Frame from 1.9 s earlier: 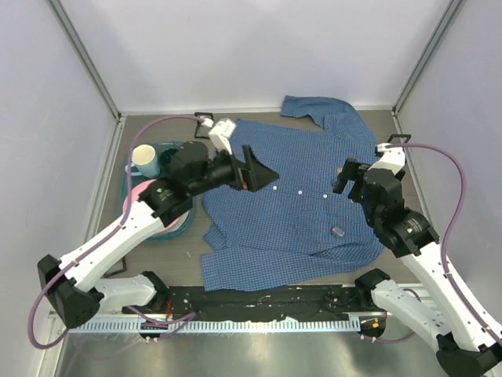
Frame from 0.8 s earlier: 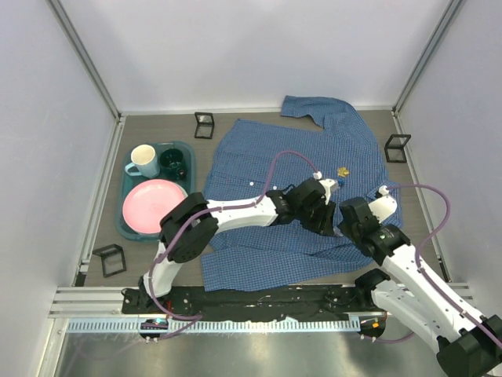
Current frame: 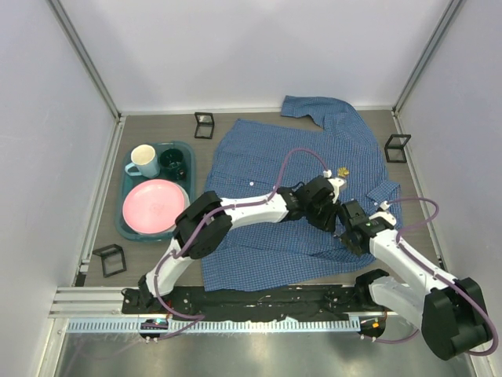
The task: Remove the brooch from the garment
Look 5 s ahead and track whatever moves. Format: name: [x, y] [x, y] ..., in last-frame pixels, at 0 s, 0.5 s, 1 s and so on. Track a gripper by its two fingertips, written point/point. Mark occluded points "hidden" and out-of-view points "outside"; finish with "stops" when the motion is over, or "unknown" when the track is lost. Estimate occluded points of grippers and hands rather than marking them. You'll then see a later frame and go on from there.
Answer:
robot's left gripper: [330, 228]/[334, 230] [332, 226]/[336, 228] [331, 227]/[333, 228] [329, 227]/[330, 228] [327, 225]/[331, 227] [317, 223]/[328, 227] [321, 225]/[332, 230] [322, 228]/[331, 232] [324, 229]/[327, 230] stops
robot's right gripper: [350, 245]/[350, 246] [352, 235]/[353, 236] [350, 233]/[350, 233] [346, 233]/[346, 233] [339, 227]/[339, 227] [337, 225]/[337, 225] [336, 226]/[336, 226] [336, 226]/[336, 226] [337, 227]/[338, 227] [336, 226]/[337, 226] [333, 221]/[335, 222]

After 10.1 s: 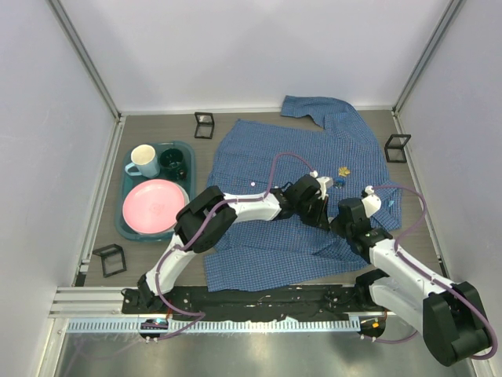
robot's left gripper: [329, 229]/[329, 229] [328, 229]/[328, 230] [325, 232]/[328, 233] [315, 224]/[328, 228] [320, 214]/[330, 217] [324, 222]/[334, 225] [329, 219]/[333, 220] [330, 221]/[330, 221] stops
robot's right gripper: [333, 222]/[334, 222] [331, 223]/[331, 223] [330, 225]/[334, 228] [335, 225]/[339, 227] [340, 227]/[342, 229] [346, 226]/[348, 228] [344, 226]/[347, 228] [336, 228]/[339, 229] [334, 230]/[337, 232] [335, 227]/[339, 230] [335, 225]/[337, 227]

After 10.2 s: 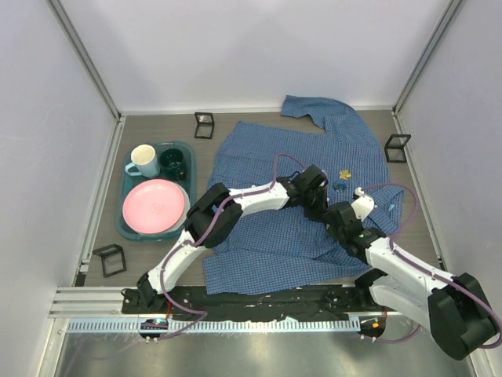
robot's left gripper: [332, 224]/[332, 224] [331, 223]/[331, 223] [332, 222]/[333, 222] [332, 218]/[333, 218] [329, 215]/[330, 215] [328, 210]/[328, 210] [330, 210]/[331, 210] [332, 218]/[332, 218] stops
robot's right gripper: [332, 227]/[335, 229] [329, 227]/[332, 229] [334, 230]/[338, 233] [344, 230]/[346, 231] [346, 234]/[347, 235] [348, 239]/[349, 240] [349, 226]/[358, 239] [354, 215]/[365, 231] [349, 226]/[354, 234] [351, 231]/[351, 231] [354, 228]/[354, 228]

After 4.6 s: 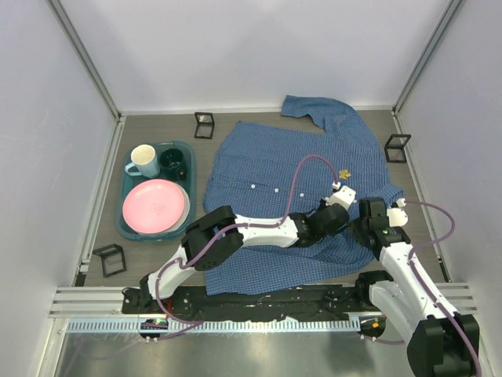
round silver brooch: hidden hidden hidden hidden hidden hidden hidden hidden hidden [309, 203] [293, 204]
robot's left gripper: [332, 217]/[332, 217] [331, 215]/[332, 215] [333, 216]/[333, 216] [334, 218]/[334, 218] [331, 220]/[332, 220] [331, 220]/[331, 220] [329, 219]/[329, 219] [328, 217]/[329, 218] [328, 209]/[329, 209] [310, 203]/[310, 203] [292, 196]/[293, 196]
robot's right gripper: [351, 228]/[351, 228] [355, 228]/[355, 228] [345, 220]/[352, 232] [344, 224]/[348, 232] [345, 229]/[345, 229] [344, 230]/[344, 230] [347, 223]/[347, 223] [351, 230]/[351, 230] [352, 234]/[355, 239] [342, 230]/[355, 243] [304, 202]/[323, 207]

